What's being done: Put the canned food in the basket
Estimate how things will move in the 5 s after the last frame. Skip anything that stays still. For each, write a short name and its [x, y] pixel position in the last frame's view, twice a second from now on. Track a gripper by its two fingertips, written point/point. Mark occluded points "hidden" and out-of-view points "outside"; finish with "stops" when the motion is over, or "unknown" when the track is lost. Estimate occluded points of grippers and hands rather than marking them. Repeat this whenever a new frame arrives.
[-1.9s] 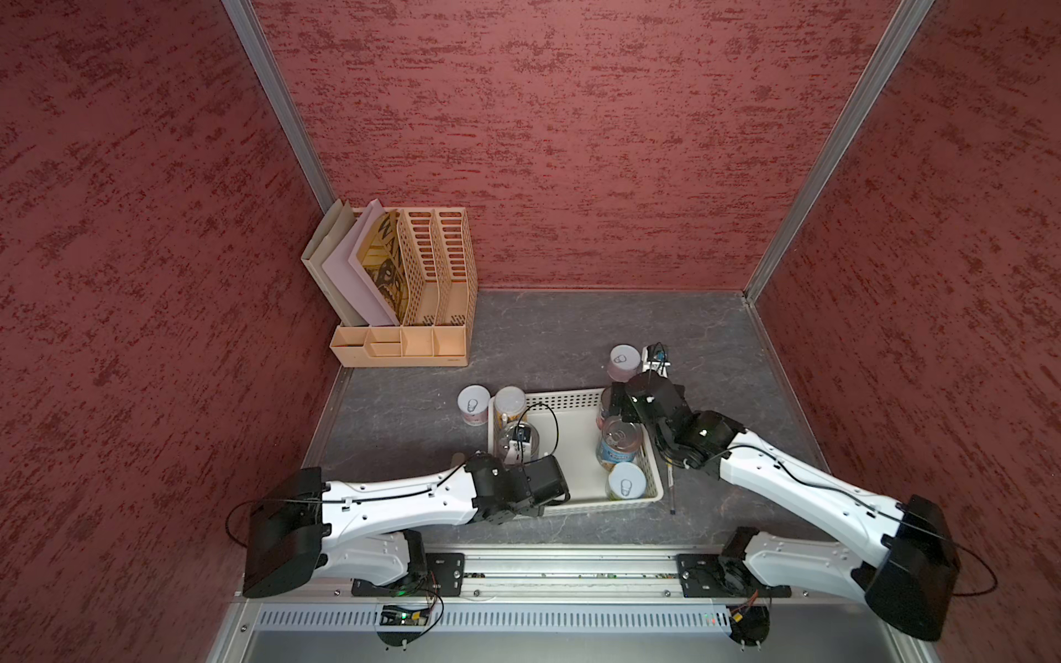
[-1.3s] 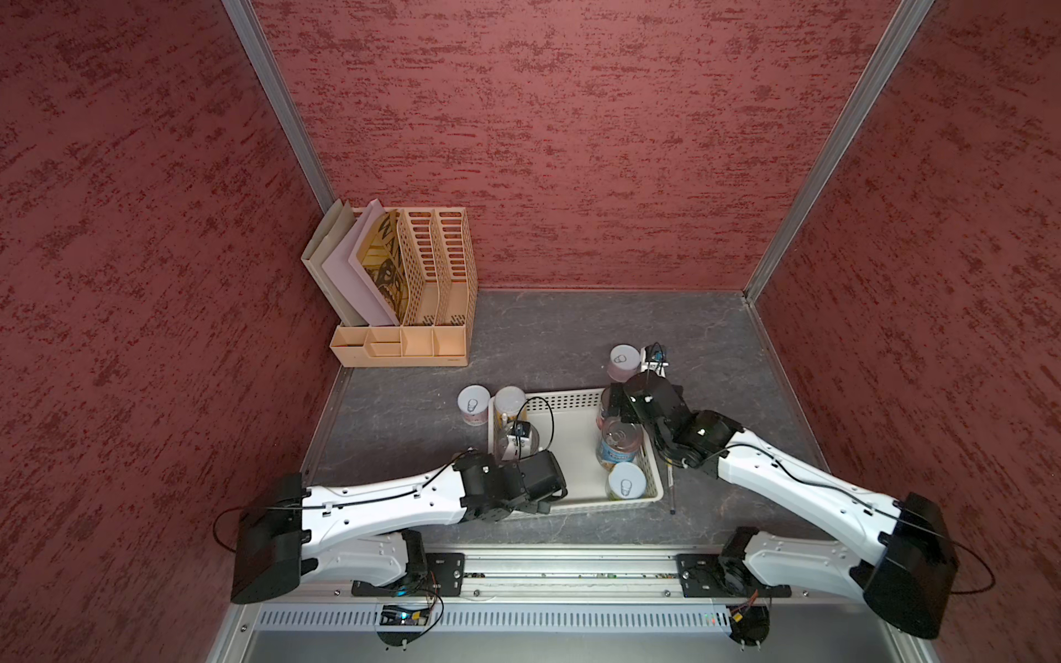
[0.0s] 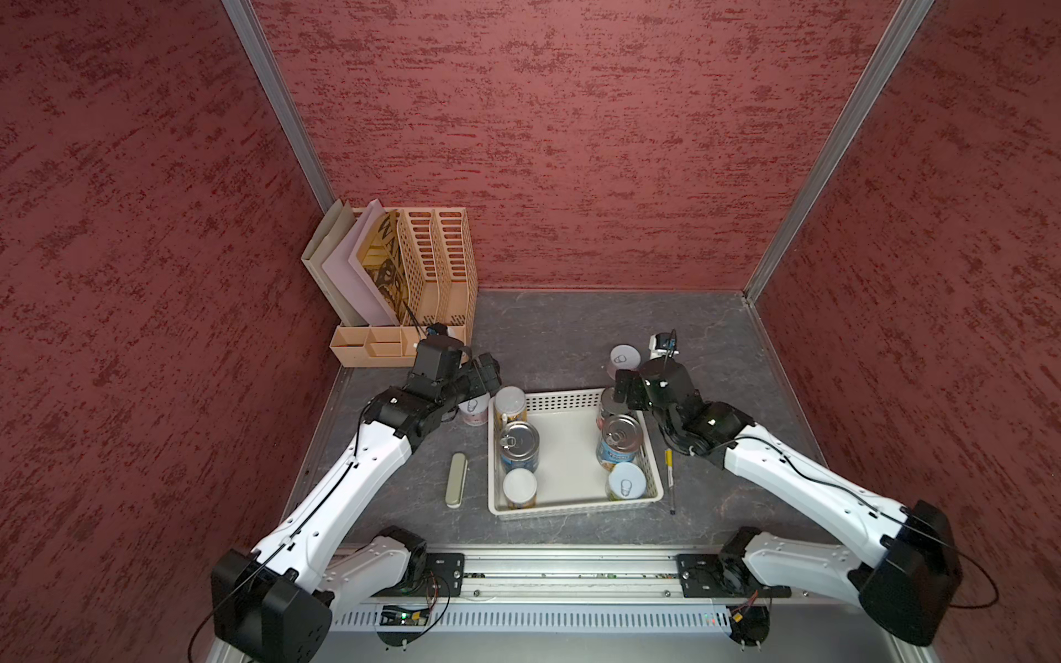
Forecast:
small pink can: [623, 363] [623, 363] [623, 363] [623, 363] [623, 363] [623, 363] [629, 362] [636, 360] [623, 361] [578, 397] [560, 423]
robot's right gripper: [618, 373]/[660, 376] [614, 344]/[653, 352] [615, 347]/[652, 353] [610, 354]/[646, 359] [608, 356]/[643, 361] [613, 357]/[641, 360] [620, 363]/[649, 365] [636, 350]/[667, 356] [613, 361]/[645, 361] [566, 405]/[598, 391] [548, 436]/[577, 417]

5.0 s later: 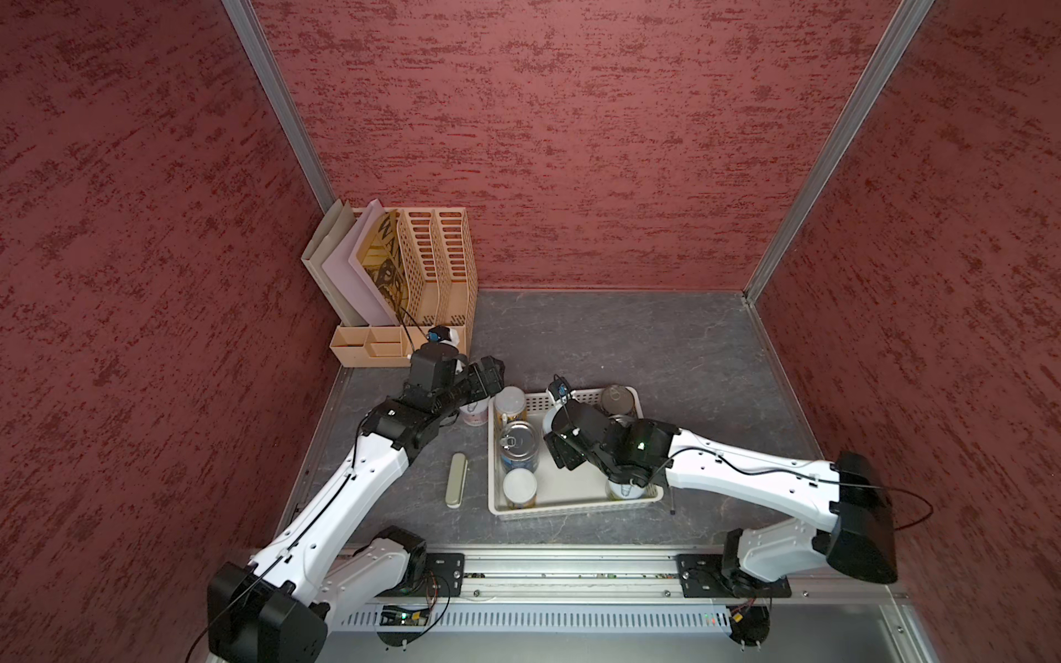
robot's right gripper: [547, 438]/[576, 418] [558, 459]/[585, 439] [561, 478]/[588, 457] [572, 496]/[600, 475] [578, 494]/[607, 475] [574, 488]/[603, 470] [572, 489]/[606, 469] [574, 491]/[610, 468] [561, 486]/[595, 459] [567, 480]/[590, 460] [573, 487]/[596, 468]

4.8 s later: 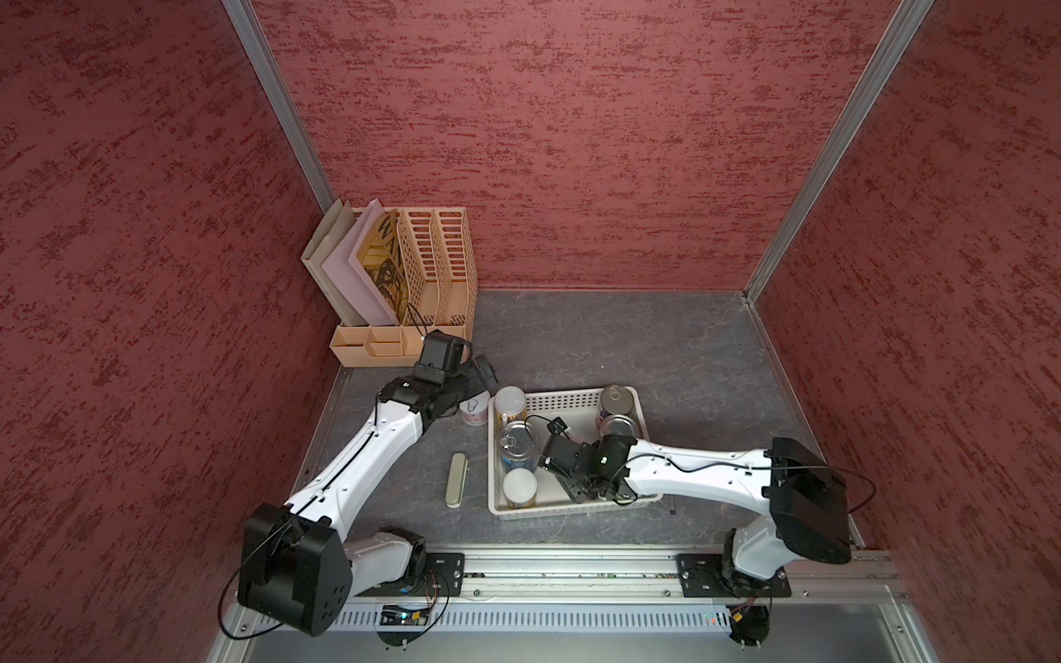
small pink can: [474, 404] [474, 404] [474, 404] [474, 404] [474, 404] [474, 404] [472, 405] [468, 396] [506, 400] hidden hidden
tall yellow and blue can with white lid: [511, 409] [511, 409] [511, 409] [511, 409] [511, 409] [511, 409] [511, 409] [511, 409] [511, 409] hidden [559, 426]
robot's left gripper: [457, 389]/[493, 371] [455, 390]/[491, 372] [457, 395]/[493, 376] [459, 398]/[494, 381] [457, 407]/[493, 390] [460, 405]/[488, 392] [460, 404]/[488, 392] [449, 393]/[480, 380] [465, 389]/[499, 382] [501, 388]/[538, 391] [537, 392]/[573, 403]
robot's right gripper: [569, 482]/[592, 463] [565, 484]/[592, 460] [541, 422]/[575, 402] [548, 422]/[581, 403] [546, 426]/[579, 407] [545, 430]/[577, 411] [545, 431]/[576, 412] [545, 432]/[576, 413] [554, 420]/[587, 404] [580, 401]/[616, 390] [605, 388]/[642, 383]

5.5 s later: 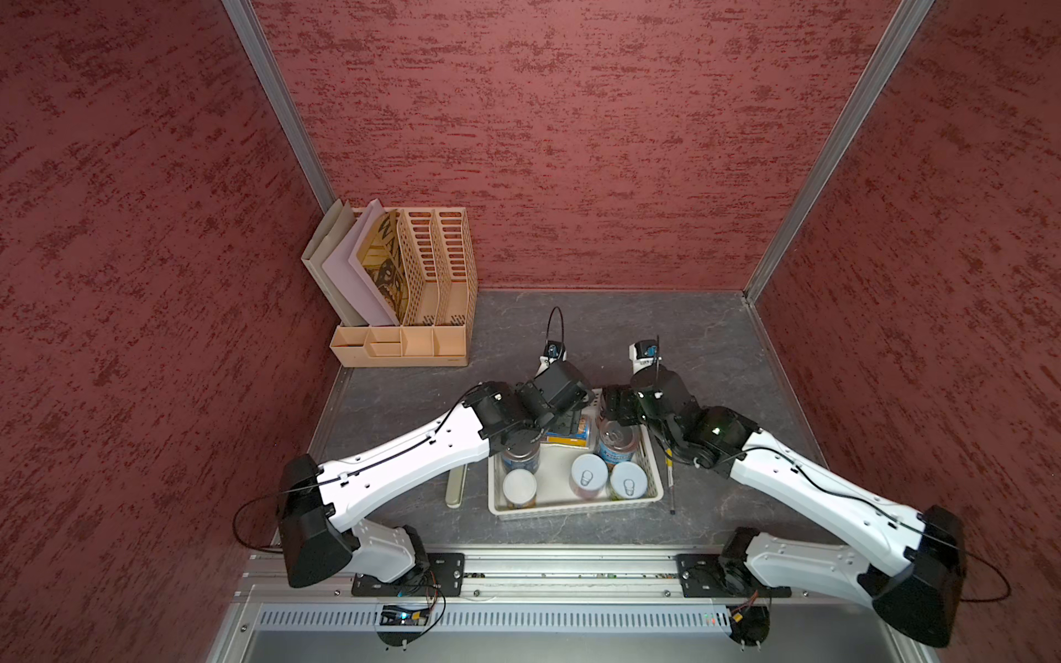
robot's left gripper: [539, 397]/[574, 405] [545, 433]/[580, 441] [542, 437]/[576, 442] [548, 434]/[582, 437] [550, 433]/[584, 434] [537, 434]/[572, 435] [547, 436]/[581, 441] [543, 445]/[577, 443] [543, 450]/[575, 440] [543, 457]/[574, 446] [538, 462]/[578, 447]

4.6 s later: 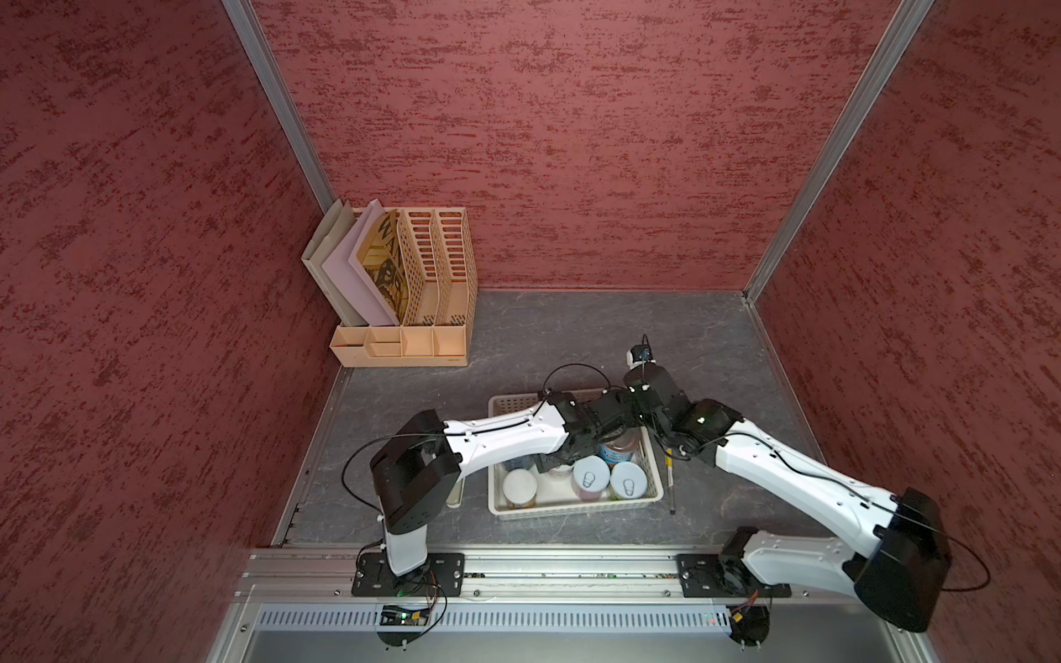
robot's left gripper: [543, 458]/[573, 447] [538, 462]/[578, 448] [540, 436]/[582, 422] [497, 398]/[537, 375] [433, 419]/[468, 390] stops
robot's right gripper: [605, 398]/[641, 393] [604, 399]/[640, 394] [591, 392]/[626, 386] [565, 396]/[596, 381] [561, 414]/[587, 392] [564, 430]/[585, 411] [564, 433]/[583, 413] [569, 446]/[592, 418] [571, 452]/[590, 425] [566, 452]/[581, 430] [557, 441]/[574, 421]

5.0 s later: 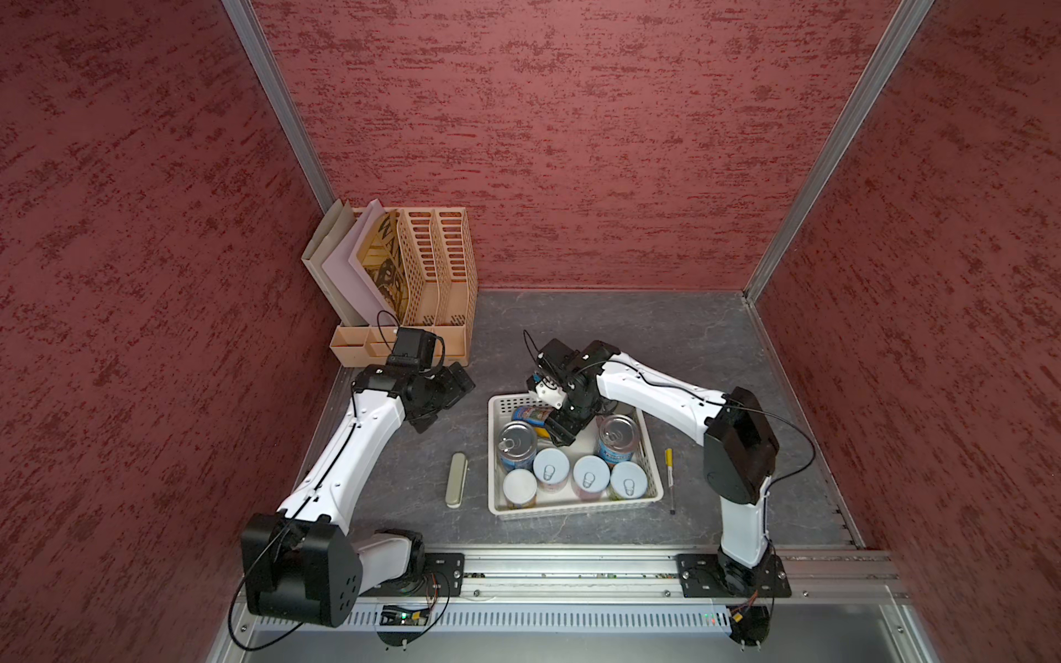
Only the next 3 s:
tall yellow and blue can with white lid: [542, 423] [535, 411] [530, 410] stops
robot's left gripper: [438, 415]/[471, 386] [438, 415]/[471, 386] [438, 415]/[471, 386] [438, 415]/[471, 386] [438, 397]/[471, 375] [402, 392]/[439, 374] [395, 390]/[433, 378]
robot's right gripper: [557, 441]/[574, 421] [533, 412]/[554, 396] [519, 408]/[541, 393] [501, 412]/[531, 390] [527, 368]/[563, 344] [651, 351]/[699, 348] [697, 367]/[740, 374]

